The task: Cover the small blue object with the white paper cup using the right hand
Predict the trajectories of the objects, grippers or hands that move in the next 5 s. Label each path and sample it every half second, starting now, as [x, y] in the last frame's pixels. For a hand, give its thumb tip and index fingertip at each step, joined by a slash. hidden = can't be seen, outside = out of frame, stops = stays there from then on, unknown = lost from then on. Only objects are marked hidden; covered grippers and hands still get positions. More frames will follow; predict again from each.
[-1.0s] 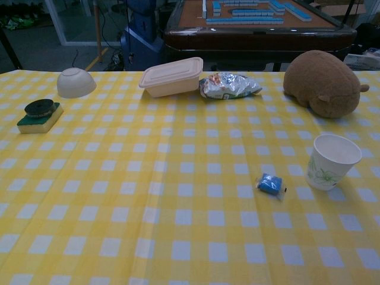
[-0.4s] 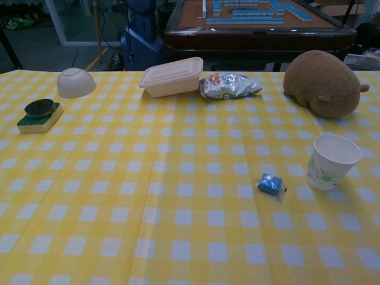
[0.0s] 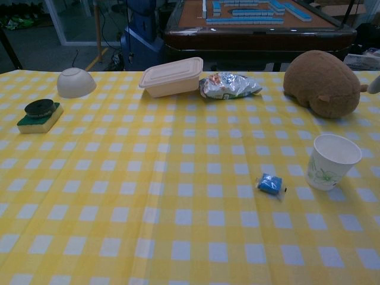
white paper cup with flower print: [332, 162] [332, 162] [332, 162] [332, 163] [329, 148] [311, 132] [287, 127] [273, 132] [271, 134] stops
right robot hand: [379, 140]/[369, 91] [359, 163]/[313, 118] [354, 173]/[308, 131] [343, 173]/[314, 143] [338, 158]/[322, 130] [324, 137]/[314, 112] [301, 130]/[291, 108] [287, 131]/[271, 104] [293, 129]/[265, 90] [306, 126]/[270, 85] [278, 141]/[243, 109]

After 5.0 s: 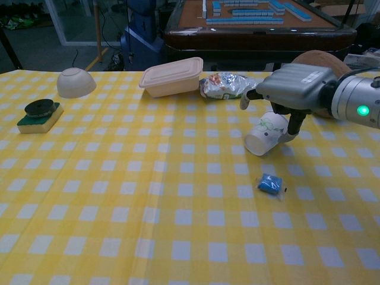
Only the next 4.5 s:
white paper cup with flower print: [268, 134] [268, 134] [267, 137] [262, 128] [270, 134] [278, 159] [278, 173] [272, 176] stops
right robot hand: [278, 141]/[243, 109] [273, 148]/[243, 123] [269, 150]/[252, 132] [262, 142]/[249, 117] [277, 141]/[264, 108] [289, 165]/[271, 134] [292, 178]/[268, 145] [289, 181]/[253, 144] [301, 177]/[261, 133] [365, 154]/[334, 109]

